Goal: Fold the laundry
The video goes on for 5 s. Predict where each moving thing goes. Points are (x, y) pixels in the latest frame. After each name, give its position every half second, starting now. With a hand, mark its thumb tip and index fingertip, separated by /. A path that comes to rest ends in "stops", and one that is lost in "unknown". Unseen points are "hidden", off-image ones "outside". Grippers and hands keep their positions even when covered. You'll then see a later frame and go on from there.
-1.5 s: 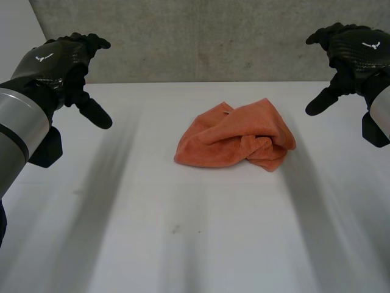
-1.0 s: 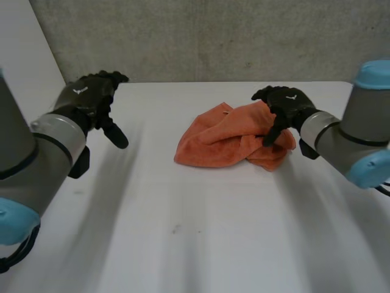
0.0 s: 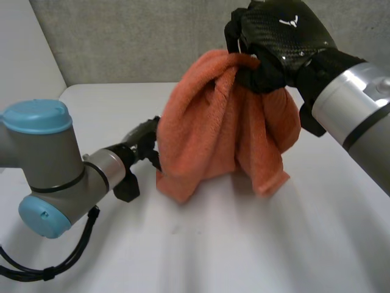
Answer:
orange towel: (226, 124) (236, 141) (245, 159) (249, 164) (249, 160) (249, 156) (235, 191) (226, 210) (214, 135) (195, 54) (196, 126)
left hand: (163, 170)/(168, 124) (162, 187)/(168, 143) (160, 203)/(168, 162) (153, 192)/(162, 158) (144, 162)/(151, 138) (134, 132)/(141, 119) (133, 161)/(141, 147) (129, 176)/(137, 163) (125, 175)/(132, 162) outside (98, 198)/(107, 142)
right hand: (239, 76)/(234, 54) (252, 93)/(248, 73) (265, 110)/(262, 92) (278, 116)/(276, 98) (291, 115)/(288, 96) (304, 114)/(301, 93) (292, 169)/(276, 140) (281, 198)/(261, 170) (274, 191)/(260, 174) outside (294, 167)/(290, 154)

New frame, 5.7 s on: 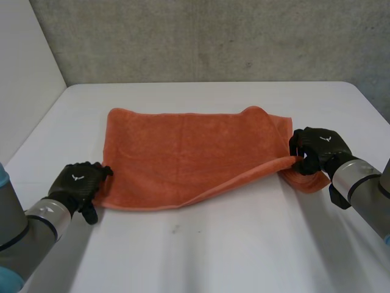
orange towel: (196, 156) (195, 151) (199, 166) (199, 128) (196, 104) (195, 132) (198, 146) (203, 151) (207, 157) stops
left hand: (93, 221)/(112, 173) (85, 190)/(93, 171) (60, 184)/(68, 169) (50, 109)/(59, 90) (66, 105)/(73, 86) (77, 158)/(85, 141) (81, 175)/(89, 156) (82, 176)/(90, 157) (81, 176)/(90, 157) (79, 171)/(87, 152) (79, 167)/(87, 148)
right hand: (296, 167)/(293, 154) (295, 166)/(294, 154) (320, 192)/(305, 173) (334, 112)/(318, 87) (316, 107)/(302, 81) (305, 171)/(292, 139) (318, 183)/(306, 149) (333, 180)/(321, 146) (338, 185)/(327, 150) (321, 211)/(307, 177) (323, 215)/(309, 186)

